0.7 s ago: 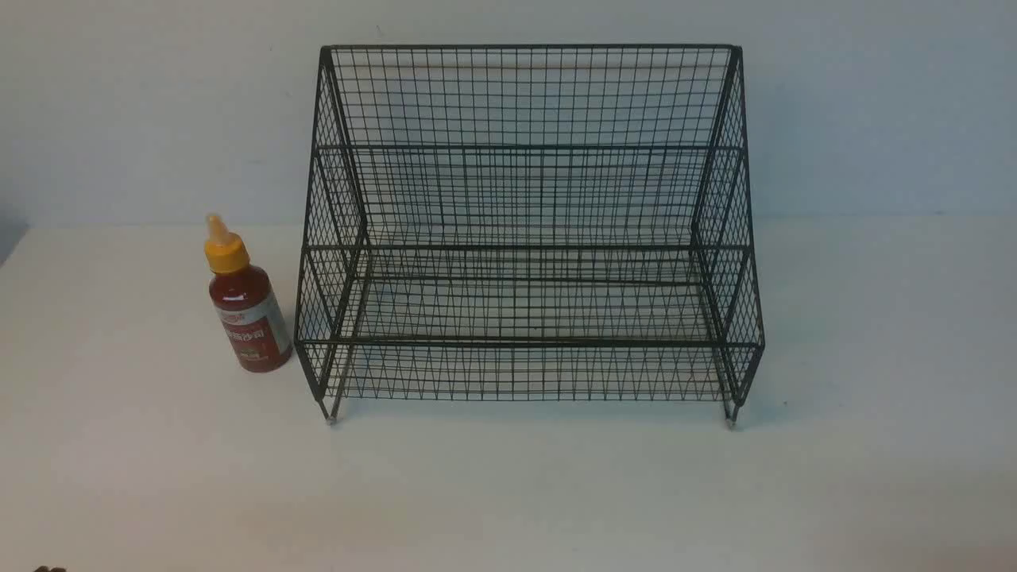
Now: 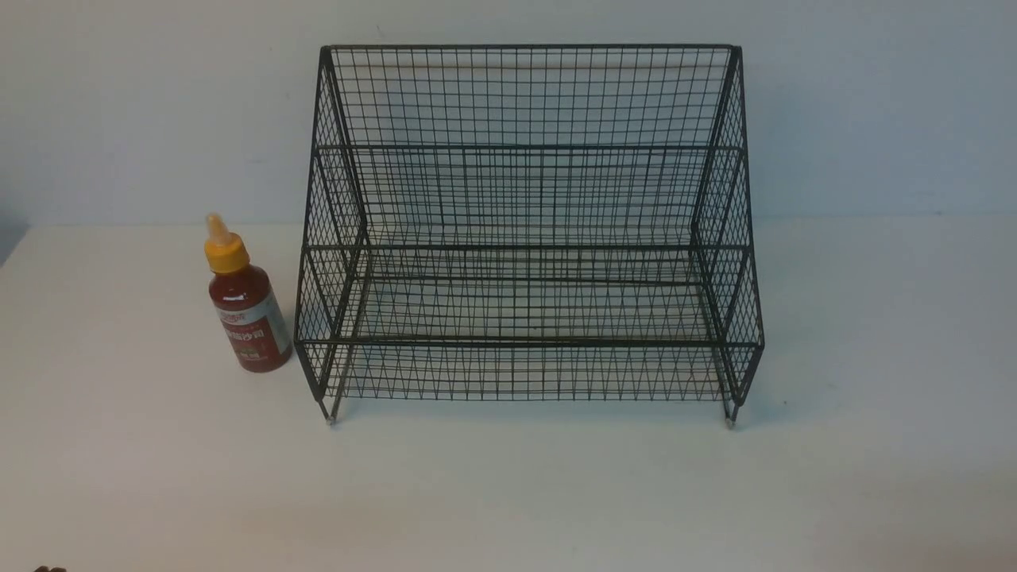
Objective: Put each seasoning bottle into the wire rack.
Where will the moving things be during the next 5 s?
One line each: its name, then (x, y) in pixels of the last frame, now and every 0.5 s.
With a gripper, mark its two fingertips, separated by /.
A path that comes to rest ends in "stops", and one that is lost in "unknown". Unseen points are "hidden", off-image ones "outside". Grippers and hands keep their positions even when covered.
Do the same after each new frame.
red sauce bottle with yellow cap: (246, 305) (246, 305) (246, 305) (246, 305) (246, 305) (245, 303) (224, 274) (182, 166) (304, 198) (396, 282) (402, 310)
robot's left gripper: outside (56, 553)/(56, 553) outside (88, 252)/(110, 251) (147, 200)/(206, 196) (197, 231)/(249, 227) (200, 214)/(236, 215) (115, 50)/(165, 54) (328, 123)/(368, 126) (376, 215)/(412, 218) (382, 246)/(423, 250)

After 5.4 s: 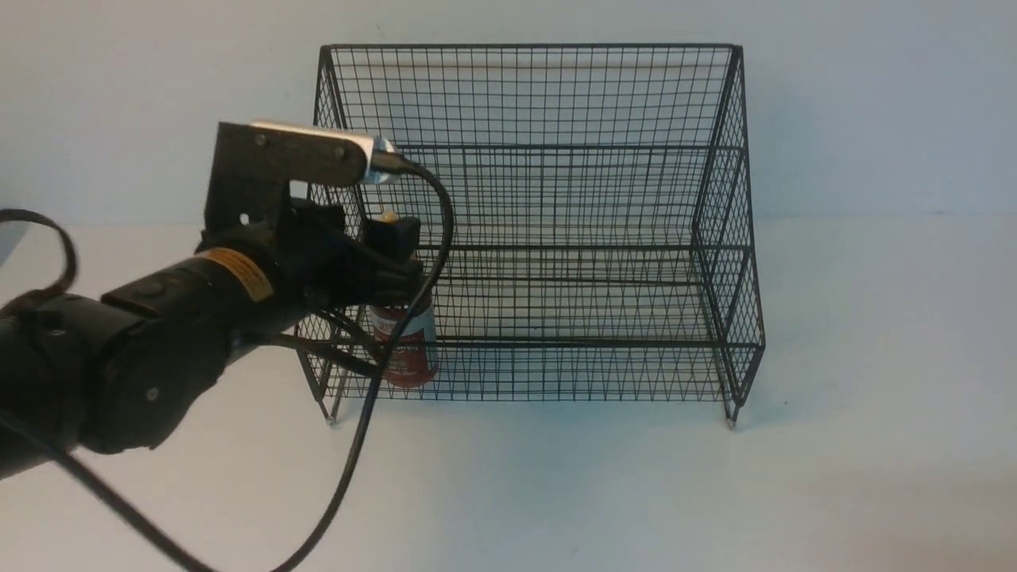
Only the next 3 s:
robot's left gripper: (351, 221)/(413, 231) (174, 149)/(175, 149) outside outside outside stops

